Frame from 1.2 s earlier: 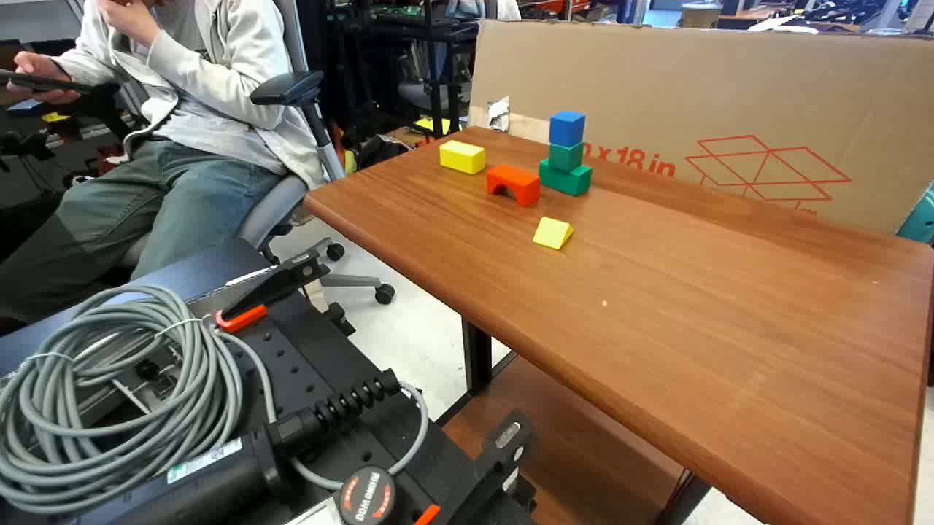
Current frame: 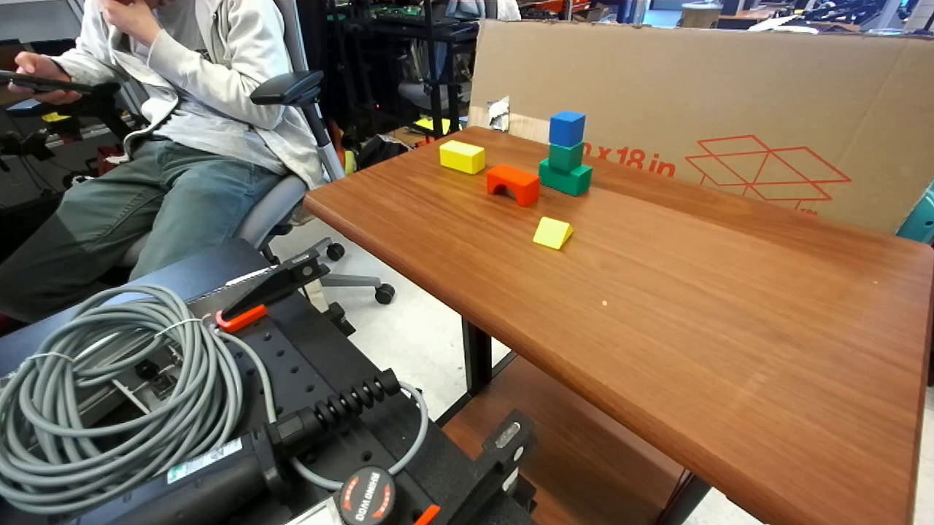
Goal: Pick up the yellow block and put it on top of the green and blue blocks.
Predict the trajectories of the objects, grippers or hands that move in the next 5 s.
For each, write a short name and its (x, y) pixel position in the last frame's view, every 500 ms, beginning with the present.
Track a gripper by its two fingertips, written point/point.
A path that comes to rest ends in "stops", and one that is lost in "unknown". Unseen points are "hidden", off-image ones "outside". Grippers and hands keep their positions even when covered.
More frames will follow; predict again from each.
yellow rectangular block: (463, 156) (463, 156) (463, 156) (463, 156) (463, 156) (463, 156) (463, 156) (463, 156) (463, 156) (460, 143) (464, 119)
black robot gripper: outside outside outside (368, 50)/(429, 57) (387, 92)/(442, 102) (405, 116)/(455, 130) (417, 130)/(465, 144) (427, 140)/(474, 154) (439, 151)/(480, 165) (440, 142)/(479, 154) (443, 119)/(485, 131)

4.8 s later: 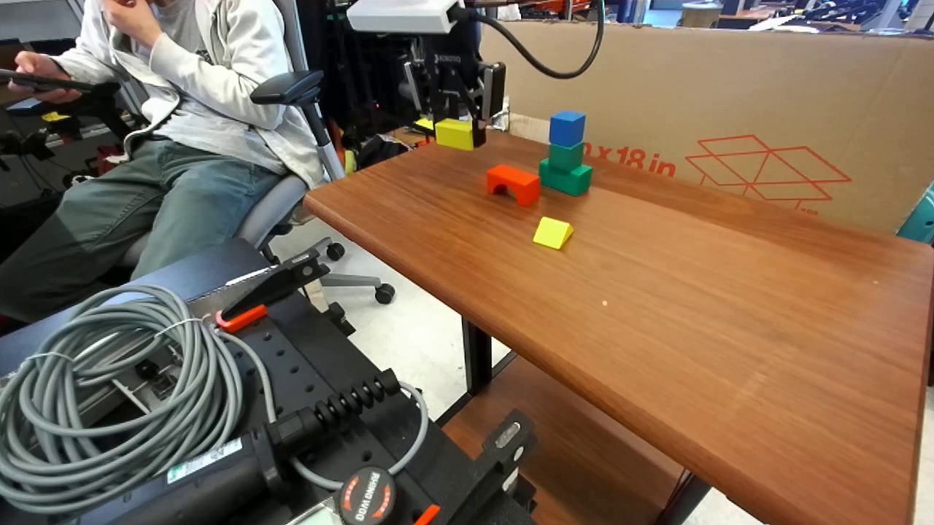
yellow rectangular block: (458, 134) (475, 97) (524, 83) (552, 72) (561, 85) (569, 98) stops
black robot gripper: (439, 134)/(479, 146) (451, 98)/(497, 110) (500, 83)/(549, 97) (526, 75)/(580, 90) (534, 88)/(589, 102) (542, 101)/(597, 114) (545, 99)/(599, 112) (542, 98)/(594, 110) (541, 100)/(594, 112) (538, 102)/(600, 114) (525, 79)/(596, 89)

